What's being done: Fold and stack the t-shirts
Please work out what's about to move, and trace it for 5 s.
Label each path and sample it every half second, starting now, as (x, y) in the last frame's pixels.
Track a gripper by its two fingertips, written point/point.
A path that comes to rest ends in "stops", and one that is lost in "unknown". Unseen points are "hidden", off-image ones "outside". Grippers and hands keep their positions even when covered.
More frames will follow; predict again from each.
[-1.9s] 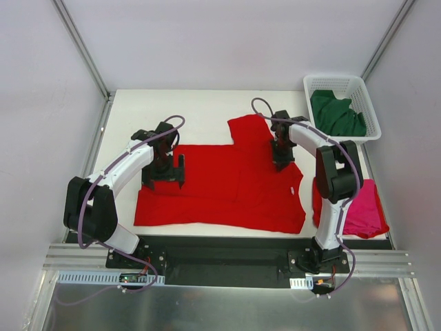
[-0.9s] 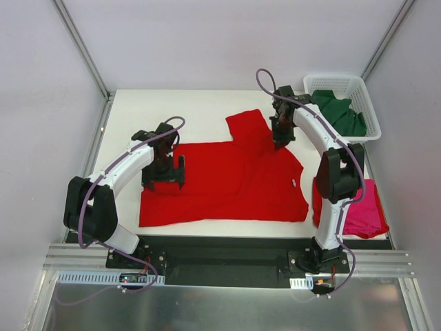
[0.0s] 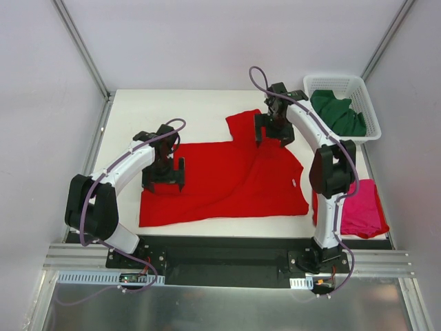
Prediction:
robot's left gripper: (154, 192)/(180, 191) (155, 193)/(180, 192) (154, 195)/(180, 194) (154, 195)/(179, 194) (154, 196)/(179, 195) (154, 196)/(179, 195) (154, 197)/(179, 196) (154, 197)/(179, 196) (146, 204)/(170, 201) (143, 192)/(167, 188) (146, 195)/(167, 192)
robot's right gripper: (259, 147)/(280, 147) (243, 153)/(264, 152) (242, 165)/(253, 162) (246, 166)/(253, 164) (247, 163)/(248, 163) (246, 157)/(246, 157) (240, 153)/(240, 153) (225, 158)/(244, 152) (232, 171)/(252, 165) (233, 178)/(253, 172) (233, 179)/(254, 173)

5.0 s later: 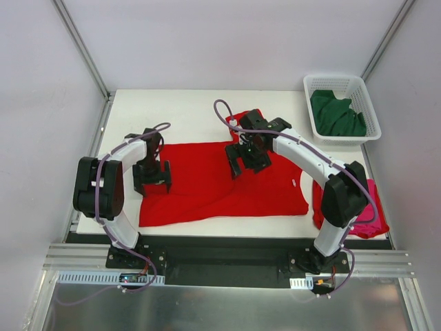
robot's left gripper: (146, 196)/(167, 193) (148, 196)/(166, 193) (176, 186)/(195, 183) (188, 195)/(207, 193) (176, 203)/(197, 202) (159, 192)/(183, 198) (138, 202)/(162, 194) (159, 200)/(171, 180) (158, 197)/(165, 177) (156, 197)/(156, 194) (154, 202)/(157, 193)
robot's right gripper: (233, 179)/(254, 173) (233, 182)/(254, 176) (236, 183)/(257, 177) (258, 179)/(280, 179) (256, 179)/(278, 179) (256, 179)/(277, 179) (256, 181)/(277, 181) (256, 183)/(276, 183) stops

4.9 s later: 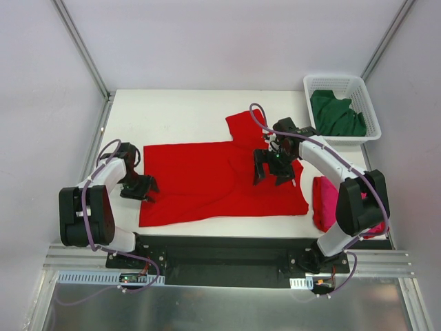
robot's left gripper: (154, 202)/(157, 193) (155, 199)/(155, 199) (149, 183)/(149, 183) (149, 182)/(149, 181) (147, 175)/(149, 170) (152, 173)/(164, 153) (189, 175)/(201, 156) (206, 186)/(216, 167) (202, 193)/(209, 180) (202, 195)/(206, 187) (204, 193)/(208, 185)

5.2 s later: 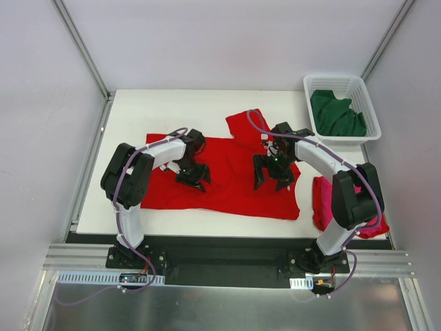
robot's left gripper: (205, 192)/(209, 184) (206, 190)/(208, 186) (206, 190)/(208, 186) (205, 190)/(207, 185) (205, 187)/(206, 184) (205, 187)/(206, 185) (206, 185)/(206, 184) (206, 177)/(206, 177) (203, 178)/(205, 174) (197, 186)/(207, 166) (170, 188)/(184, 170)
robot's right gripper: (255, 189)/(276, 190) (255, 189)/(276, 190) (255, 190)/(276, 190) (255, 190)/(275, 191) (255, 190)/(275, 191) (255, 190)/(275, 191) (255, 190)/(275, 191) (255, 191)/(275, 191) (255, 191)/(275, 191) (256, 189)/(277, 190) (250, 203)/(271, 198)

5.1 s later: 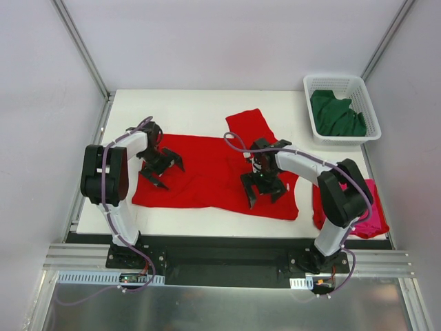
robot's left gripper: (168, 189)/(183, 172) (157, 190)/(175, 176) (152, 192)/(172, 179) (149, 187)/(169, 173) (144, 195)/(164, 182) (143, 195)/(163, 181) (144, 189)/(164, 174) (147, 193)/(167, 180) (145, 195)/(165, 182) (138, 203)/(160, 191) (134, 212)/(157, 201)
robot's right gripper: (251, 207)/(271, 202) (259, 212)/(280, 205) (262, 207)/(284, 200) (265, 185)/(287, 179) (270, 184)/(291, 178) (271, 182)/(292, 176) (273, 182)/(295, 177) (282, 216)/(292, 216) (288, 208)/(299, 207) (284, 213)/(301, 210) (284, 216)/(297, 213)

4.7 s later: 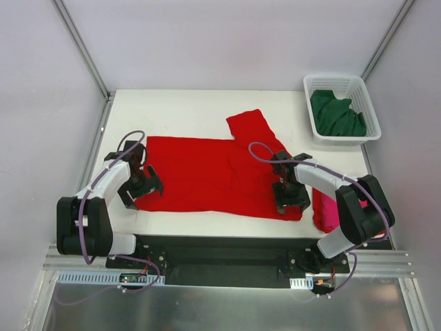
red t-shirt: (225, 173) (225, 173) (225, 173) (225, 173) (225, 174) (225, 174) (225, 174) (226, 175) (227, 178) (229, 182) (230, 183)
robot's left gripper: (137, 208)/(160, 196) (136, 209)/(151, 202) (140, 203)/(140, 203) (136, 203)/(136, 202) (127, 204)/(143, 200) (141, 176)/(162, 166) (164, 176)/(185, 167) (149, 182)/(172, 178) (147, 191)/(171, 188) (149, 206)/(173, 205) (153, 177)/(178, 176)
robot's right gripper: (284, 214)/(300, 211) (286, 216)/(294, 214) (291, 212)/(292, 212) (293, 211)/(294, 211) (289, 214)/(308, 209) (266, 192)/(289, 189) (235, 189)/(255, 185) (241, 200)/(262, 196) (242, 209)/(262, 203) (244, 213)/(264, 206) (246, 213)/(267, 206)

